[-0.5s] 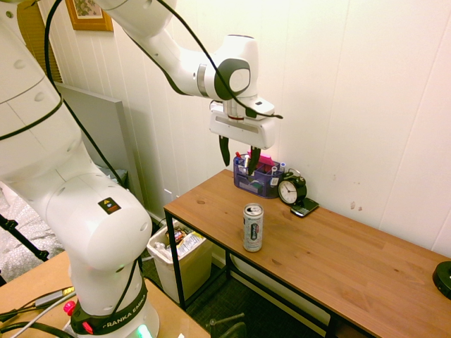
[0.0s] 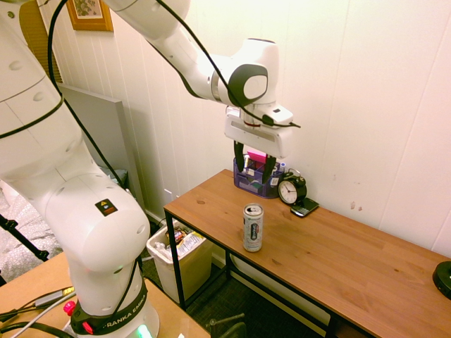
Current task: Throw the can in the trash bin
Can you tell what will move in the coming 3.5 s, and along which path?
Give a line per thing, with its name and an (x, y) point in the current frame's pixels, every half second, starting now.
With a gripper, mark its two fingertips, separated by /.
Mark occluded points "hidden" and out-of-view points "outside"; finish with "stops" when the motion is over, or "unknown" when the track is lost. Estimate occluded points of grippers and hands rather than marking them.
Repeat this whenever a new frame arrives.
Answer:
silver drink can: (253, 228) (253, 228) (253, 228) (236, 198) (220, 168) (196, 146) (168, 146) (171, 163)
gripper: (264, 181)/(243, 170) (263, 209)/(242, 196) (266, 224)/(245, 211) (263, 221)/(247, 210) (259, 203)/(246, 196) (196, 128)/(184, 126) (170, 130)/(158, 128) (176, 125)/(162, 123)

